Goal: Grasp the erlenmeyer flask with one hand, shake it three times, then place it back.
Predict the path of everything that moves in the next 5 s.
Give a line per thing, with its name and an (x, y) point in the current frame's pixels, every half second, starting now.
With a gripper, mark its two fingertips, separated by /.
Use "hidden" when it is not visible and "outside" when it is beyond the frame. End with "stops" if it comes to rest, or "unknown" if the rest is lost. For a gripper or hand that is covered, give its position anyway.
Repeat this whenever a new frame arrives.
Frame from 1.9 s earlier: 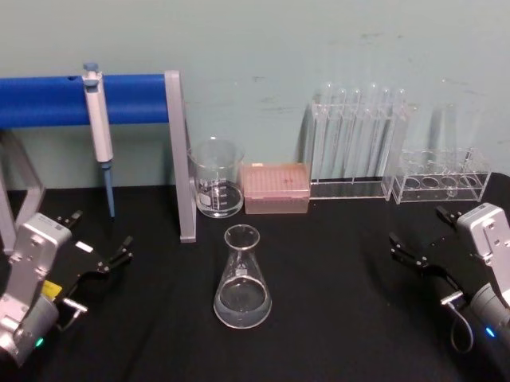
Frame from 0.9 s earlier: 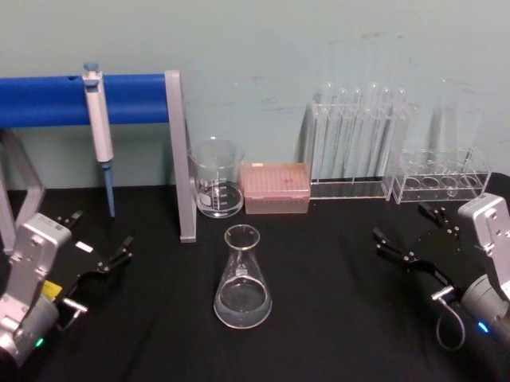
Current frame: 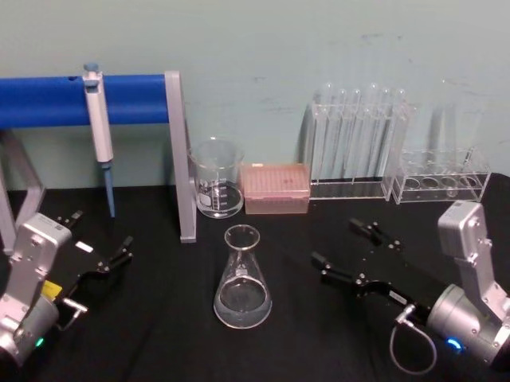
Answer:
glass erlenmeyer flask: (242, 281) (242, 281) (242, 281) (242, 281) (242, 281) (242, 281) (242, 281) (242, 281) (243, 280) (247, 273) (255, 258)
robot's right gripper: (317, 256)/(353, 223) (285, 266)/(316, 228) (263, 269)/(290, 229) (246, 269)/(272, 229) (227, 270)/(251, 230) (219, 269)/(244, 231) (220, 268)/(245, 230) (220, 267)/(244, 231) (225, 258)/(238, 239) (226, 257)/(237, 240) (230, 254)/(242, 237)

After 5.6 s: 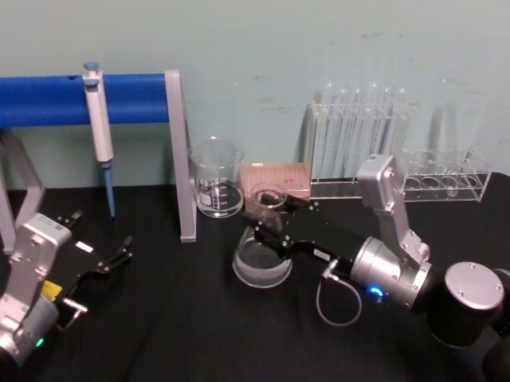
glass erlenmeyer flask: (264, 240) (282, 225) (284, 228) (256, 249) (241, 263) (261, 243) (311, 218) (359, 203) (354, 202) (308, 220) (297, 224)
robot's right gripper: (248, 213)/(263, 197) (268, 197)/(285, 184) (271, 200)/(288, 187) (241, 220)/(257, 204) (222, 237)/(237, 218) (243, 218)/(260, 200) (295, 190)/(315, 177) (349, 172)/(370, 163) (345, 172)/(365, 163) (295, 190)/(313, 177) (250, 212)/(267, 195)

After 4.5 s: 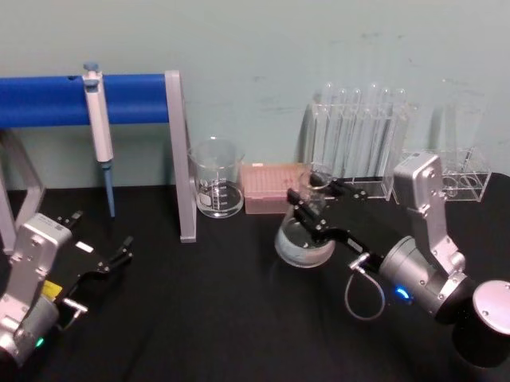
glass erlenmeyer flask: (308, 220) (297, 224) (287, 229) (277, 233) (325, 214) (354, 205) (341, 208) (309, 214) (274, 230) (261, 238) (258, 239)
robot's right gripper: (295, 190)/(313, 177) (250, 212)/(267, 195) (234, 222)/(250, 204) (260, 206)/(277, 190) (314, 182)/(333, 170) (348, 174)/(369, 165) (343, 173)/(363, 164) (302, 181)/(321, 169) (256, 203)/(274, 188) (243, 212)/(259, 196) (241, 212)/(257, 196)

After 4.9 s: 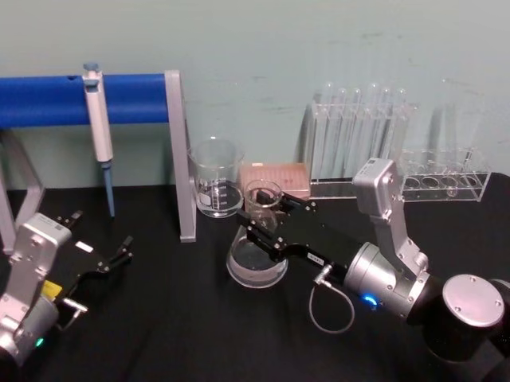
glass erlenmeyer flask: (258, 238) (256, 245) (253, 255) (249, 262) (245, 268) stops
robot's right gripper: (242, 212)/(258, 196) (238, 218)/(253, 202) (235, 229)/(250, 213) (230, 237)/(245, 221) (227, 243)/(241, 227) (225, 246)/(239, 230) (224, 247)/(238, 232) (225, 247)/(239, 231) (225, 248)/(239, 231) (218, 256)/(246, 224) (217, 257)/(247, 223)

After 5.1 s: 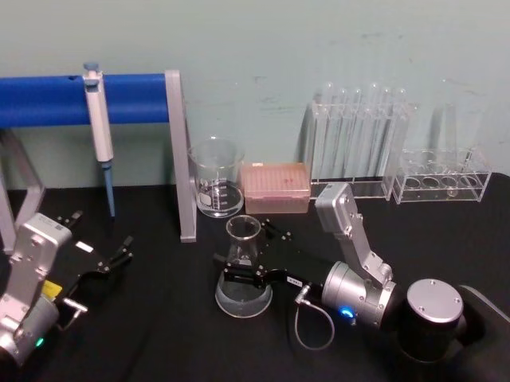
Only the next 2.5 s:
robot's right gripper: (217, 257)/(247, 223) (231, 255)/(261, 221) (261, 254)/(293, 221) (310, 222)/(350, 199) (327, 214)/(369, 198) (328, 224)/(370, 210)

